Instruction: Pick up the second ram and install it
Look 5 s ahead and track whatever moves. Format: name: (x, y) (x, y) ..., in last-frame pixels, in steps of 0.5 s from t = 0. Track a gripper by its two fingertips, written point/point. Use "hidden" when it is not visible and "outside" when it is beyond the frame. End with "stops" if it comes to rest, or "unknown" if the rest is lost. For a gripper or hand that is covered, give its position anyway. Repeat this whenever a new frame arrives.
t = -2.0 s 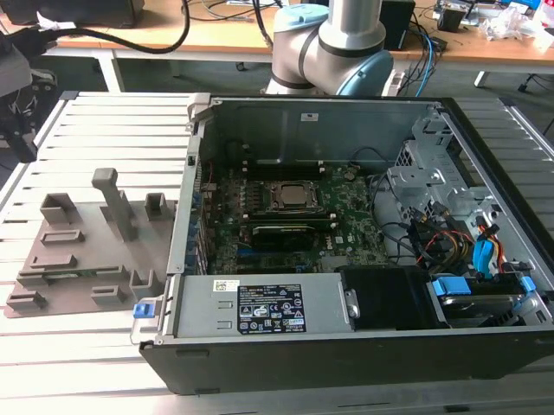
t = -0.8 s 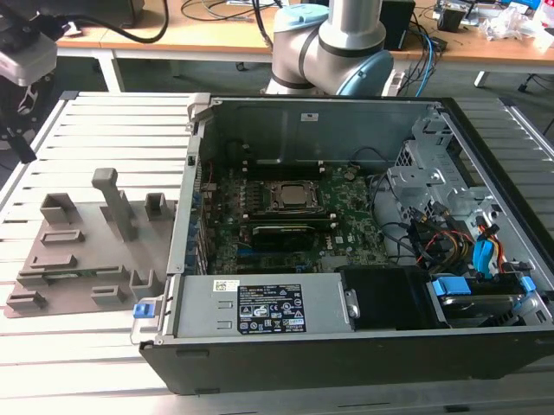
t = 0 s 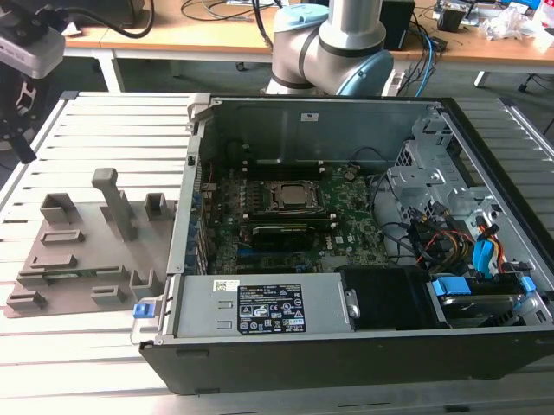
gripper: (35, 176)/(34, 176) (34, 176)/(33, 177) (32, 179)/(32, 180) (32, 180)/(32, 180) (32, 180)/(32, 180) (32, 180)/(32, 180) (36, 175)/(28, 186) (38, 172)/(26, 188) (41, 176)/(30, 192) (44, 181)/(33, 197) (47, 185)/(36, 201)

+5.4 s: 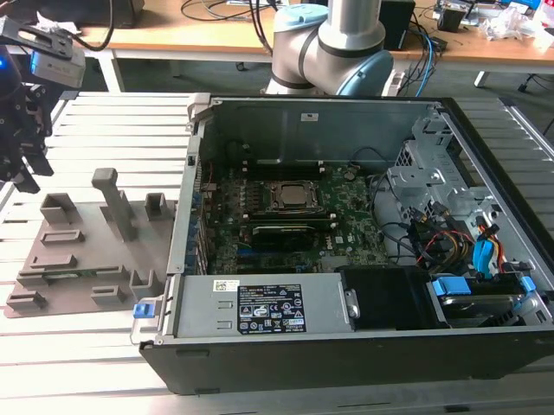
gripper: (50, 189)/(39, 205) (52, 193)/(41, 208) (54, 196)/(44, 211) (56, 199)/(46, 214) (58, 202)/(48, 217) (59, 203)/(49, 219) (60, 205)/(50, 220) (61, 206)/(51, 222) (62, 208)/(52, 223) stops

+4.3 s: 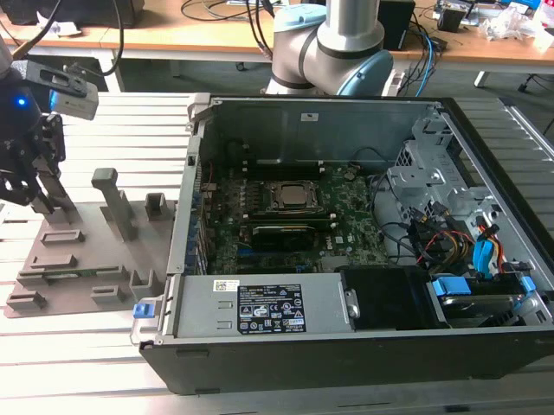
gripper: (62, 209)/(53, 224) (63, 210)/(54, 225) (65, 214)/(56, 229) (67, 220)/(58, 235) (68, 226)/(59, 241) (68, 234)/(60, 250) (69, 238)/(62, 254) (73, 245)/(65, 260) (75, 249)/(68, 265) (76, 267)/(69, 283) (82, 275)/(76, 291)

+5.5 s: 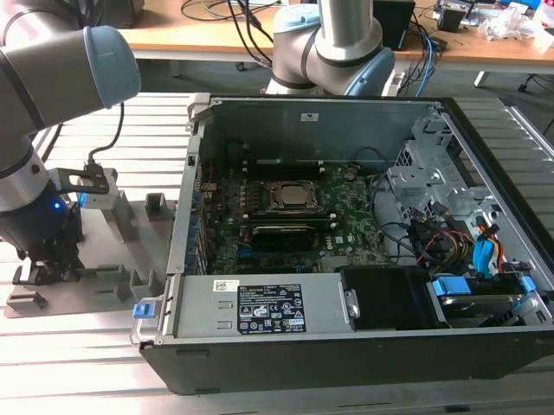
green RAM stick: (69, 274) (70, 274) (70, 274) (70, 274) (70, 274) (69, 273) (69, 273) (68, 271) (66, 269) (64, 266) (62, 264)
gripper: (83, 276)/(77, 291) (81, 282)/(80, 285) (81, 283)/(80, 285) (81, 283)/(80, 286) (81, 283)/(80, 286) (81, 283)/(81, 286) (80, 281)/(79, 284) (78, 279)/(77, 281) (76, 277)/(75, 279) (75, 275)/(74, 278) (73, 273)/(72, 275)

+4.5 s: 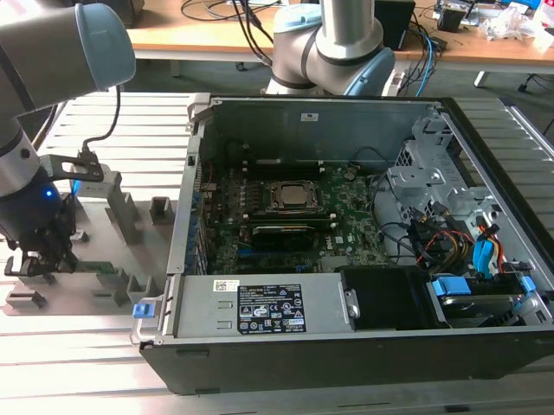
green RAM stick: (64, 266) (62, 264) (60, 261) (59, 259) (57, 256) (55, 253) (53, 250) (52, 248) (50, 245) (48, 243) (46, 240)
gripper: (75, 275)/(74, 278) (73, 273)/(72, 275) (71, 271)/(70, 273) (70, 269)/(69, 271) (68, 267)/(67, 269) (66, 265)/(65, 267) (64, 262)/(63, 264) (62, 259)/(61, 262) (60, 257)/(59, 259) (58, 254)/(57, 257) (57, 253)/(56, 255)

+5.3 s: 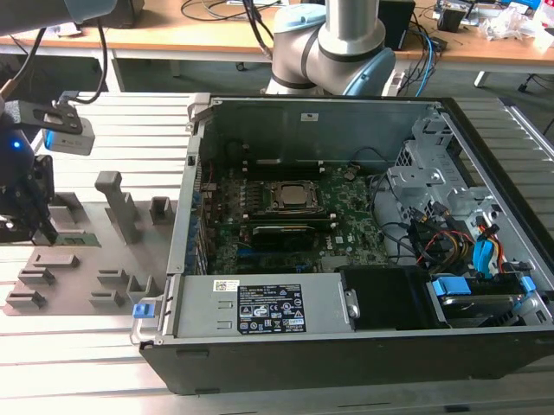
green RAM stick: (45, 239) (43, 236) (41, 234) (40, 232) (38, 229) (36, 226) (34, 223) (32, 220) (29, 216) (27, 212) (24, 208)
gripper: (56, 251)/(55, 254) (54, 249)/(53, 251) (52, 247)/(51, 249) (50, 245)/(49, 247) (49, 242)/(48, 245) (47, 241)/(46, 243) (44, 237)/(43, 239) (42, 234)/(41, 237) (40, 232)/(39, 234) (38, 228)/(36, 231) (34, 224)/(33, 227)

